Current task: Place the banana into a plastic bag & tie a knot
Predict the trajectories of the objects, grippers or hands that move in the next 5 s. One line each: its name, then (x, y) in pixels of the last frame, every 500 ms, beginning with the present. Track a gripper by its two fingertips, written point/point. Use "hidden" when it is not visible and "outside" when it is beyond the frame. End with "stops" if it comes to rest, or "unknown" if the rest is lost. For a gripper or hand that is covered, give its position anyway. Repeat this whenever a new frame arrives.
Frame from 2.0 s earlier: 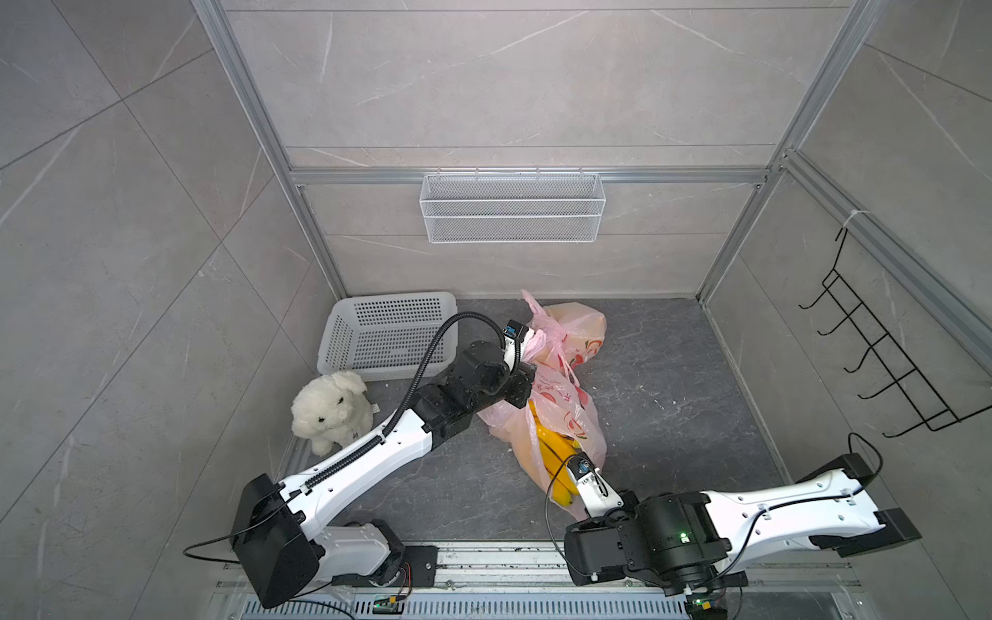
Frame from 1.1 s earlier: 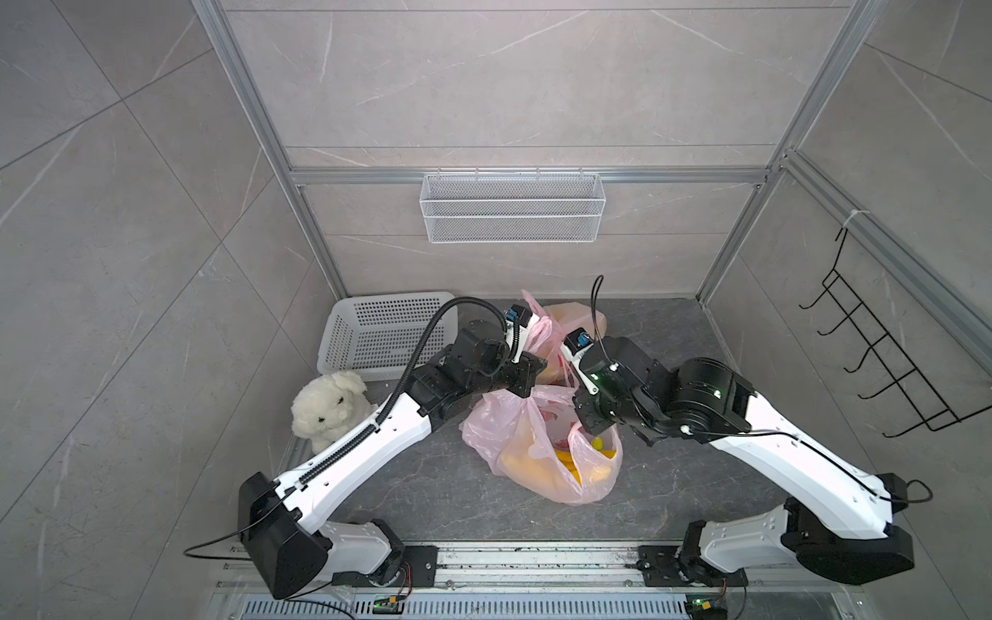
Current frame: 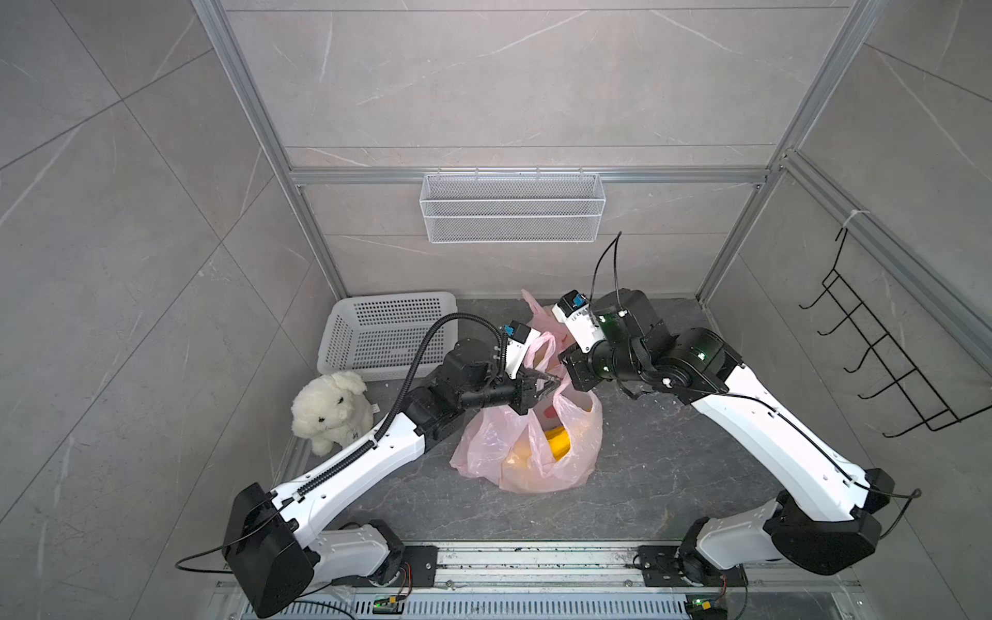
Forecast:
robot's left gripper: (557, 381)/(560, 383) (559, 384)/(564, 387) (556, 378)/(563, 382) (565, 387)/(571, 392) (571, 396)/(574, 398) (567, 390)/(567, 390) (565, 387)/(566, 387) (566, 388)/(566, 388) (565, 390)/(565, 390) (566, 393)/(566, 393) (569, 397)/(571, 398)
robot's right gripper: (561, 358)/(561, 358) (557, 357)/(557, 357) (553, 382)/(553, 382) (547, 383)/(547, 383) (541, 382)/(541, 381) (550, 387)/(566, 372) (549, 405)/(561, 392) (543, 401)/(551, 392) (557, 385)/(557, 385) (577, 369)/(577, 369) (571, 372)/(571, 372)

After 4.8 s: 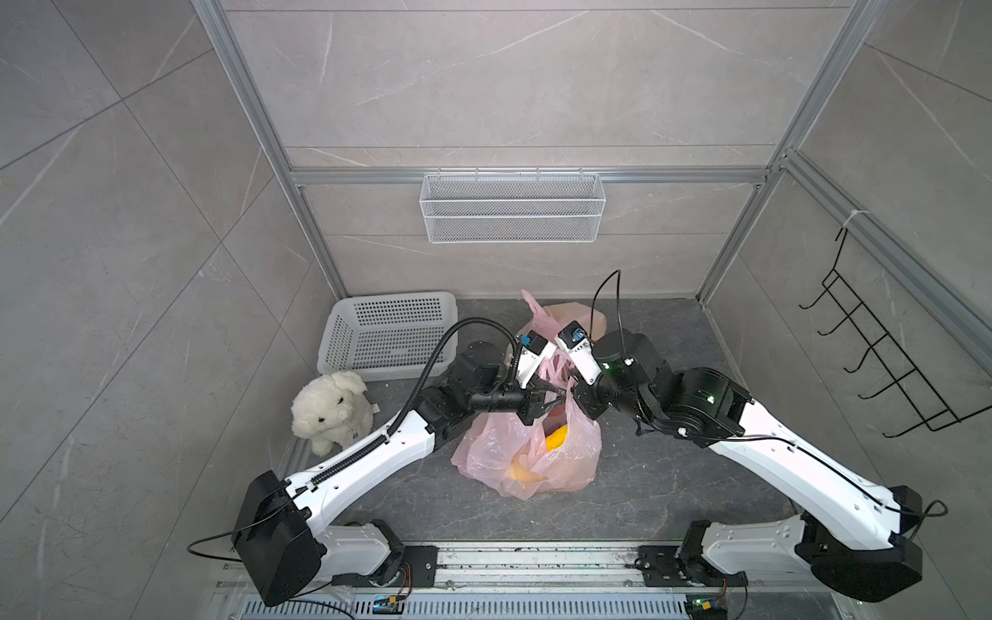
robot's left gripper: (570, 397)/(570, 397) (567, 394)/(569, 397) (566, 394)/(571, 398) (567, 392)/(567, 393) (570, 401)/(570, 401) (578, 415)/(578, 416) (578, 419)/(579, 419) (578, 417)/(578, 417) (572, 407)/(572, 408) (566, 404)/(566, 404) (560, 409)/(560, 409)
robot's right gripper: (572, 372)/(572, 372) (574, 378)/(574, 378) (562, 384)/(562, 384) (557, 392)/(558, 390) (575, 373)/(595, 358) (563, 377)/(582, 364) (564, 373)/(575, 366) (573, 370)/(573, 370) (594, 384)/(594, 384) (581, 412)/(581, 412) (563, 423)/(563, 423)

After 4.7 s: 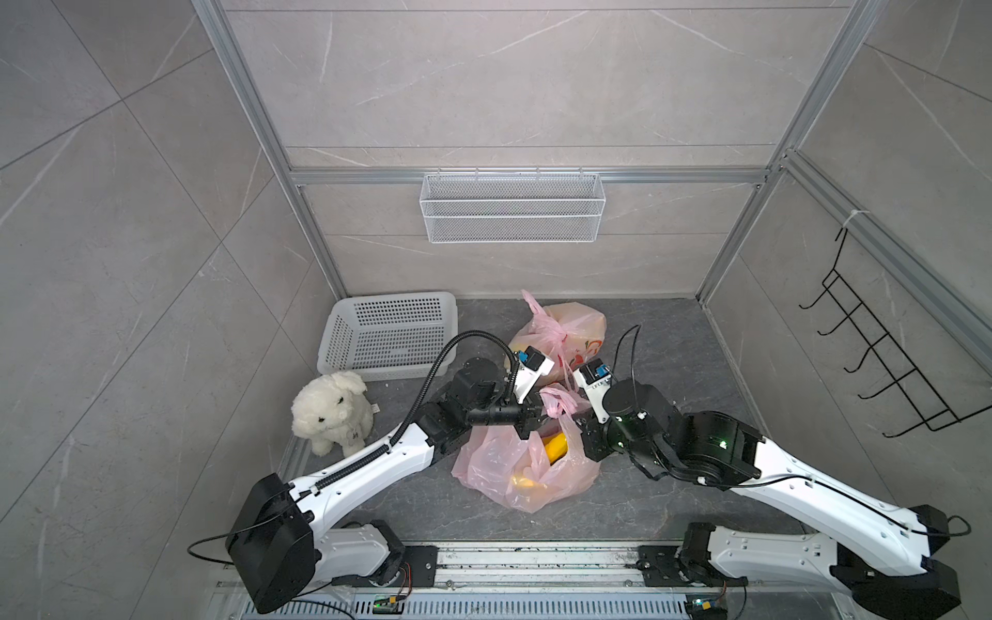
robot's left gripper: (564, 406)/(565, 406) (557, 409)/(559, 411) (553, 412)/(557, 417) (553, 405)/(558, 411) (556, 408)/(556, 409) (555, 407)/(556, 409) (555, 410)/(556, 412) (553, 411)/(553, 411) (550, 418)/(550, 418) (554, 426)/(554, 426) (559, 433)/(559, 434)
robot's right gripper: (574, 418)/(574, 418) (564, 421)/(564, 421) (565, 419)/(565, 419) (560, 425)/(560, 425) (554, 430)/(554, 430) (566, 422)/(566, 422) (542, 441)/(542, 441) (535, 444)/(541, 439) (575, 430)/(594, 410) (550, 445)/(566, 421) (540, 452)/(552, 428)

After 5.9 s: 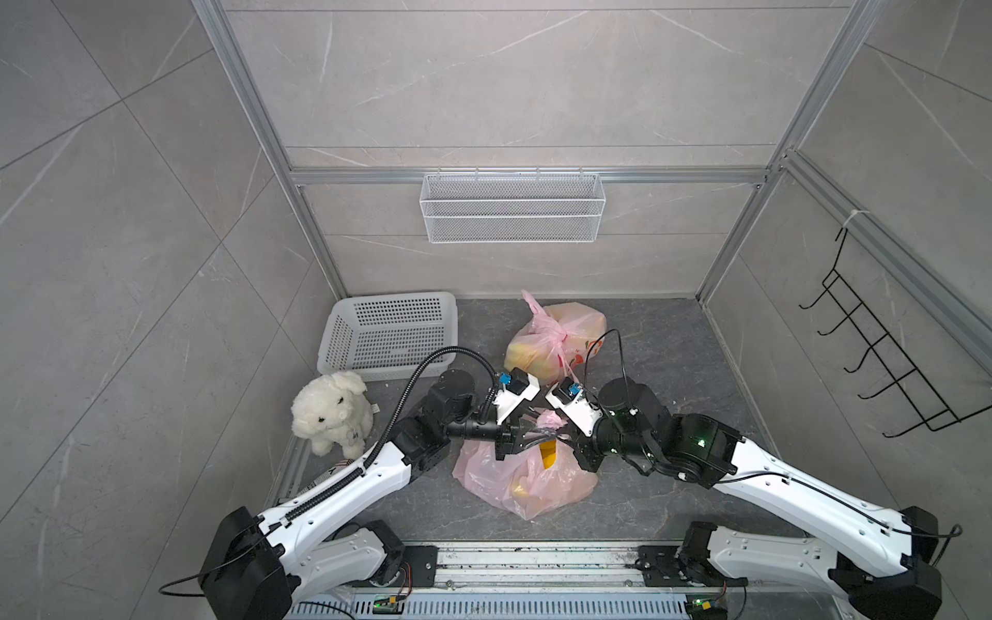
robot's right gripper: (553, 432)/(553, 432) (551, 438)/(556, 430) (563, 438)/(570, 429) (552, 446)/(552, 446) (547, 432)/(547, 432) (557, 429)/(557, 429) (551, 431)/(551, 431) (547, 440)/(547, 440) (574, 424)/(584, 412) (563, 446)/(574, 431) (549, 453)/(561, 434)

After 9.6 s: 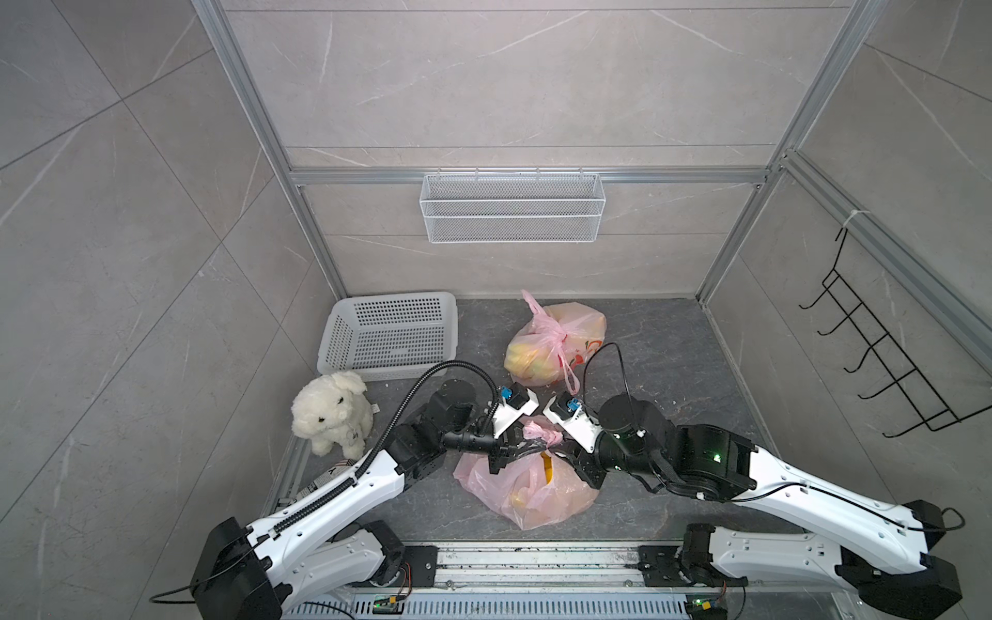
pink plastic bag: (527, 479) (526, 481) (526, 480) (528, 475) (550, 457) (565, 457) (560, 455) (549, 450) stops
yellow banana: (541, 479) (541, 481) (541, 479) (542, 479) (563, 461) (571, 454) (573, 449) stops
robot's left gripper: (546, 446)/(546, 447) (547, 450)/(547, 451) (546, 447)/(546, 448) (555, 437)/(556, 439) (590, 420)/(595, 427) (574, 423)/(588, 440) (538, 406)/(555, 423) (548, 395)/(560, 402) (528, 377)/(546, 390) (549, 394)/(564, 405) (563, 398)/(567, 400)
robot's right gripper: (550, 450)/(556, 439) (550, 448)/(550, 446) (552, 433)/(552, 433) (551, 420)/(551, 420) (572, 388)/(572, 388) (575, 385)/(575, 385) (572, 386)/(572, 386) stops

